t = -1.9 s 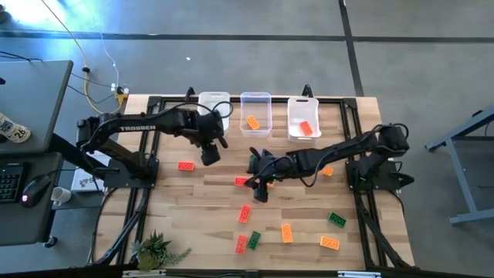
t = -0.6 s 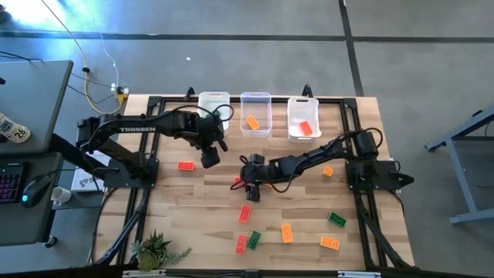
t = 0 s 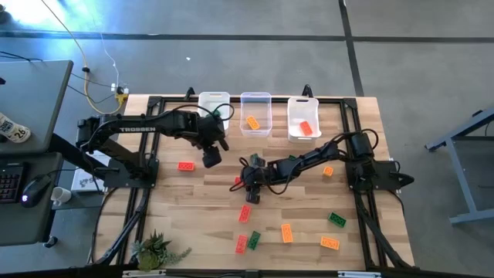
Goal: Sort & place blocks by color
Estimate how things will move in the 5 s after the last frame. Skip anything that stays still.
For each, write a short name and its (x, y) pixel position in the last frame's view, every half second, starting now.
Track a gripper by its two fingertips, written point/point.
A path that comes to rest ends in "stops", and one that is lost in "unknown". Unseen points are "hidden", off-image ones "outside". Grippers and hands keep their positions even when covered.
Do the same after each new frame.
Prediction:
red block: (242, 181) (253, 161) (264, 142) (270, 130) hidden hidden (299, 131) stops
robot's left gripper: (215, 144)/(218, 153) (215, 144)/(218, 152) (216, 144)/(219, 152) (222, 142)/(225, 151) (223, 142)/(226, 150) (222, 142)/(225, 150) (207, 147)/(209, 156) (199, 154)/(199, 164) (208, 165)/(207, 175) (220, 175)/(216, 184) (209, 163)/(207, 175)
robot's right gripper: (243, 186)/(244, 181) (245, 183)/(246, 178) (257, 155)/(260, 150) (284, 127)/(288, 123) (300, 119)/(305, 116) (303, 118)/(309, 115) stops

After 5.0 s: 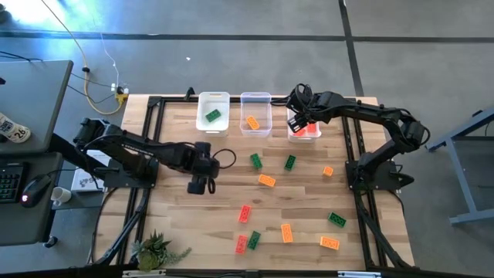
red block: hidden hidden (186, 166) (186, 166) (186, 166) (187, 166) (201, 168) (223, 171) (247, 165) (255, 151) (257, 141)
robot's left gripper: (209, 163)/(207, 175) (191, 164)/(190, 176) (191, 159)/(191, 170) (189, 158)/(189, 170) (188, 160)/(187, 171) (188, 164)/(187, 169) (199, 164)/(198, 170) (222, 170)/(221, 176) (253, 164)/(252, 169) (262, 151)/(261, 157) (262, 143)/(261, 148)
robot's right gripper: (302, 118)/(310, 113) (302, 118)/(310, 113) (301, 120)/(309, 115) (301, 120)/(309, 115) (301, 120)/(309, 115) (299, 122)/(307, 117) (294, 131)/(301, 127) (286, 154)/(292, 147) (283, 169)/(287, 162) (269, 165)/(273, 156) (257, 159)/(262, 148)

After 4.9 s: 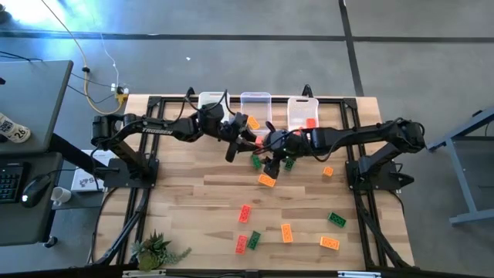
red block: (257, 141) (256, 140) (257, 139) (258, 138) (259, 138) hidden hidden hidden hidden hidden (305, 109)
robot's left gripper: (262, 143)/(261, 148) (262, 142)/(261, 147) (262, 141)/(261, 146) (263, 139)/(262, 145) (264, 136)/(262, 146) (260, 142)/(259, 152) (251, 153)/(251, 163) (243, 162)/(243, 173) (238, 175)/(238, 187) (234, 178)/(234, 190) (233, 179)/(233, 192)
robot's right gripper: (259, 161)/(264, 150) (252, 159)/(257, 147) (251, 152)/(256, 143) (252, 150)/(255, 144) (256, 151)/(259, 146) (278, 144)/(282, 139) (299, 125)/(304, 121) (303, 125)/(308, 122) (303, 126)/(311, 120) (298, 128)/(307, 122) (275, 148)/(281, 140)

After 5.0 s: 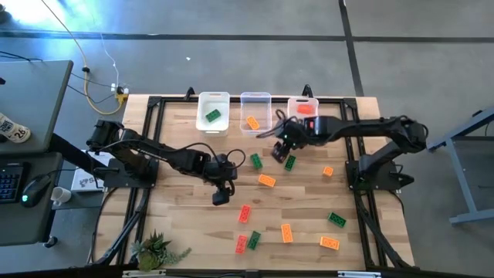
orange block: (267, 181) (267, 181) (267, 181) (267, 181) hidden hidden hidden hidden (259, 117) (261, 116) (262, 115)
robot's right gripper: (275, 148)/(281, 140) (269, 168)/(274, 158) (263, 177)/(268, 165) (265, 184)/(270, 173) (267, 185)/(270, 180) (261, 177)/(263, 173) (249, 134)/(251, 129) (261, 118)/(264, 114) (260, 122)/(263, 119) (257, 122)/(264, 116) (257, 122)/(264, 115)

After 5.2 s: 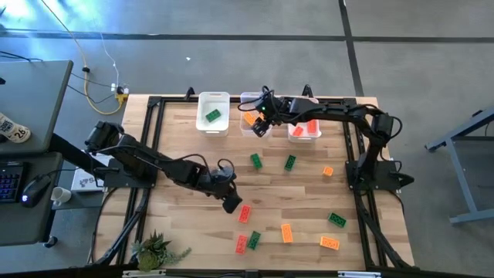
red block: (245, 214) (245, 214) (245, 214) (245, 214) (245, 214) (245, 214) (245, 214) (245, 214) (245, 214) (246, 205) (240, 182)
robot's left gripper: (236, 191)/(242, 200) (243, 194)/(249, 204) (241, 195)/(249, 205) (248, 204)/(255, 214) (245, 204)/(253, 215) (243, 204)/(251, 215) (242, 206)/(249, 216) (240, 206)/(247, 217) (241, 208)/(243, 214) (245, 201)/(246, 207) (238, 177)/(239, 183)
robot's right gripper: (258, 121)/(266, 114) (264, 109)/(273, 101) (264, 104)/(273, 96) (267, 106)/(276, 98) (265, 110)/(274, 102) (265, 110)/(274, 102) (265, 110)/(274, 102) (265, 110)/(274, 102) (264, 116)/(273, 107) (260, 129)/(266, 119) (260, 130)/(265, 120)

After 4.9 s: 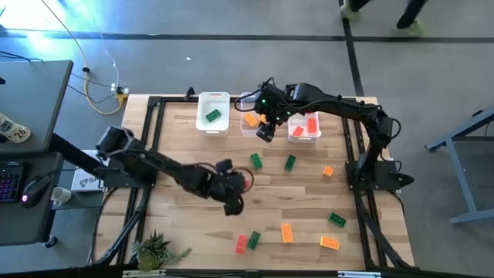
red block: (243, 186) (228, 168) (233, 168) (238, 168) (241, 166) (245, 164) (249, 162) (252, 161) hidden hidden hidden
robot's left gripper: (242, 182)/(243, 189) (229, 166)/(231, 172) (234, 166)/(235, 172) (242, 166)/(243, 173) (245, 163)/(247, 170) (246, 161)/(248, 168) (247, 158)/(249, 167) stops
robot's right gripper: (261, 130)/(266, 120) (254, 139)/(256, 127) (246, 164)/(243, 150) (245, 172)/(242, 158) (247, 172)/(243, 158) (247, 168)/(245, 161) (247, 167)/(246, 161) (251, 166)/(250, 159) (273, 148)/(274, 142) (299, 127)/(302, 122) (303, 124)/(308, 118)

